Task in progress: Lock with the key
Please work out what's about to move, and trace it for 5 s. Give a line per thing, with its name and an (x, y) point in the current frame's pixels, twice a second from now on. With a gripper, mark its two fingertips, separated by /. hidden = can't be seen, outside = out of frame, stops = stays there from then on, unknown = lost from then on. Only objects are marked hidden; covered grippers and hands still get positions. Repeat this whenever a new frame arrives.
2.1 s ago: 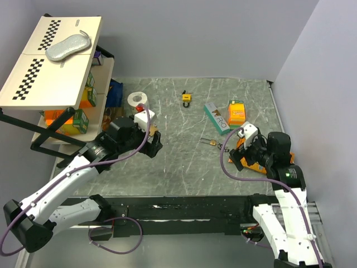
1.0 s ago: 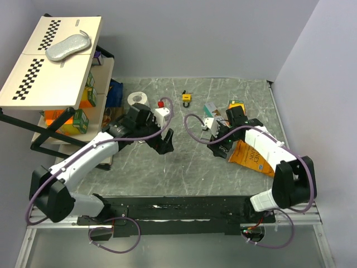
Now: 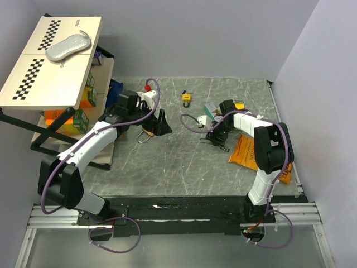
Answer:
small brass padlock: (209, 142) (209, 142) (209, 142) (208, 141) (207, 137) (202, 133) (193, 137) (184, 141) (184, 142) (183, 138) (181, 127)
key with dark keychain: (223, 147) (223, 147) (223, 147) (222, 147) (221, 145) (213, 140) (205, 144) (196, 150) (194, 150) (193, 145) (189, 134)
robot's left gripper: (160, 123)/(171, 131) (159, 123)/(171, 129) (157, 122)/(170, 128) (155, 122)/(168, 128) (155, 123)/(167, 129) (160, 123)/(168, 132) (171, 132)/(173, 146) (174, 130)/(176, 142) (178, 137)/(179, 143) (179, 141)/(179, 141) (174, 127)/(174, 127)
robot's right gripper: (214, 145)/(215, 136) (213, 147)/(214, 137) (213, 145)/(213, 137) (213, 144)/(213, 137) (211, 141)/(211, 136) (209, 136)/(210, 131) (198, 143)/(199, 138) (191, 148)/(191, 143) (190, 150)/(190, 144) (189, 149)/(189, 139) (196, 134)/(200, 116)

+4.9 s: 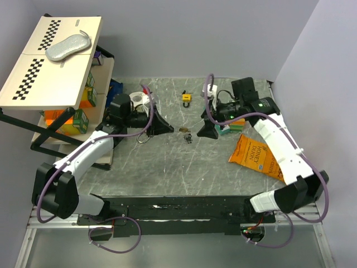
small brass padlock: (181, 130) (182, 118) (184, 120) (182, 122) (182, 126) (182, 128) (183, 128) (183, 130) (183, 131) (181, 130) (185, 134)
key with dark keychain: (189, 137) (191, 125) (194, 127) (195, 129) (196, 134) (196, 135) (196, 136) (196, 137) (194, 139) (192, 138) (196, 140)
robot's left gripper: (174, 130)/(174, 130) (175, 119)/(175, 119) (177, 121)/(177, 121) (176, 123)/(176, 125) (174, 125)/(174, 132) (177, 128)/(177, 130) (177, 130)/(177, 130) (180, 132)/(180, 132) (180, 132)/(180, 132) (175, 131)/(175, 131) (179, 135)/(179, 135)
robot's right gripper: (197, 135)/(200, 118) (189, 135)/(191, 116) (186, 130)/(187, 120) (186, 126)/(186, 125) (187, 130)/(187, 128) (187, 133)/(187, 130) (187, 133)/(187, 131) (186, 135)/(186, 133) (186, 137)/(186, 134) (198, 139)/(199, 128) (195, 137)/(195, 131)

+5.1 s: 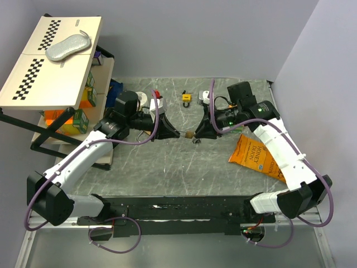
small brass padlock: (185, 134) (184, 134) (182, 136) (180, 140) (179, 143) (179, 146) (186, 145) (189, 144) (189, 143) (190, 143) (204, 144)
key with dark keychain: (196, 140) (199, 136) (207, 139) (216, 142) (225, 146) (226, 145) (226, 145) hidden hidden hidden hidden
robot's left gripper: (179, 135)/(179, 135) (178, 134)/(178, 134) (174, 132)/(174, 132) (174, 139)/(174, 139) (175, 144)/(175, 144) (176, 147)/(176, 147) (181, 147)/(181, 147) (186, 147)/(186, 147) (186, 147)/(186, 147) (186, 145)/(187, 145) (170, 130)/(179, 137)
robot's right gripper: (195, 137)/(195, 133) (197, 136)/(197, 136) (215, 151)/(215, 151) (215, 151)/(215, 151) (218, 145)/(218, 145) (217, 145)/(222, 145) (210, 139)/(220, 131) (194, 153)/(200, 137) (191, 153)/(195, 139) (192, 148)/(194, 141) (209, 149)/(213, 145)

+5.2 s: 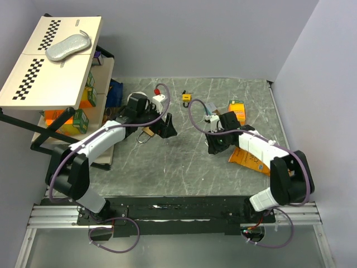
large brass padlock: (147, 135) (147, 135) (147, 135) (147, 135) (147, 135) (147, 135) (148, 136) (156, 140) (170, 146) (178, 150) (179, 151)
robot's left gripper: (165, 125)/(176, 133) (157, 121)/(171, 129) (157, 121)/(169, 131) (153, 127)/(165, 136) (142, 126)/(155, 134) (142, 127)/(154, 136) (146, 128)/(153, 133) (159, 139)/(164, 148) (172, 139)/(174, 151) (179, 142)/(179, 155) (178, 143)/(178, 156)
robot's right gripper: (209, 152)/(214, 149) (208, 151)/(214, 150) (207, 149)/(213, 148) (203, 148)/(216, 146) (201, 133)/(216, 125) (201, 137)/(214, 127) (199, 138)/(211, 128) (191, 140)/(202, 136) (184, 140)/(193, 141) (176, 147)/(180, 148) (177, 149)/(178, 149)

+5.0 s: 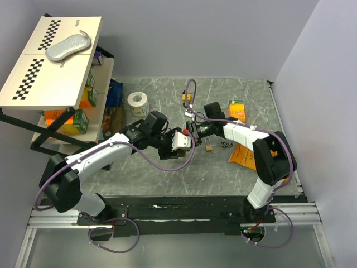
large brass padlock: (179, 151) (183, 142) (186, 140) (187, 138) (187, 135) (188, 131) stops
robot's left gripper: (178, 143)/(178, 156) (167, 129)/(171, 145) (175, 136)/(175, 145) (179, 136)/(179, 142) (179, 141)/(179, 142) (179, 139)/(179, 139) (180, 137)/(180, 138) (180, 137)/(180, 138) (181, 137)/(181, 137) (183, 136)/(183, 137) (184, 138)/(184, 138)
robot's right gripper: (177, 149)/(178, 149) (185, 142)/(186, 141) (190, 140)/(190, 138) (190, 138)/(190, 136) (190, 136)/(190, 134) (192, 140)/(193, 126) (191, 145)/(191, 128) (189, 137)/(189, 133) (189, 138)/(189, 135) (186, 136)/(186, 133) (185, 139)/(185, 135)

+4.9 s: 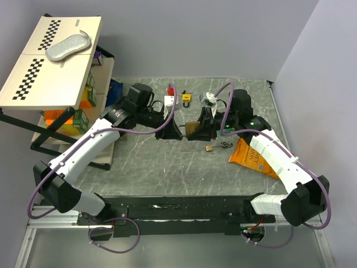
large brass padlock: (188, 130) (188, 134) (188, 140) (186, 141) (179, 140) (174, 142) (171, 143) (169, 148) (175, 152) (175, 150) (183, 130)
small silver key: hidden hidden (202, 141) (202, 141) (205, 140) (195, 148) (186, 149) (186, 149) hidden hidden (186, 149)
robot's left gripper: (184, 138)/(184, 138) (184, 143)/(184, 144) (181, 145)/(180, 146) (180, 146)/(180, 147) (172, 145)/(172, 146) (166, 148)/(166, 149) (165, 150)/(165, 150) (162, 154)/(162, 155) (167, 156)/(167, 156) (168, 154)/(168, 156) (159, 119)/(171, 120)
robot's right gripper: (185, 138)/(185, 135) (189, 147)/(188, 135) (201, 146)/(201, 137) (202, 141)/(202, 141) (211, 137)/(211, 137) (193, 150)/(193, 150) (189, 149)/(191, 149) (187, 146)/(194, 141) (182, 158)/(181, 144) (179, 152)/(179, 151) (185, 134)/(187, 133)

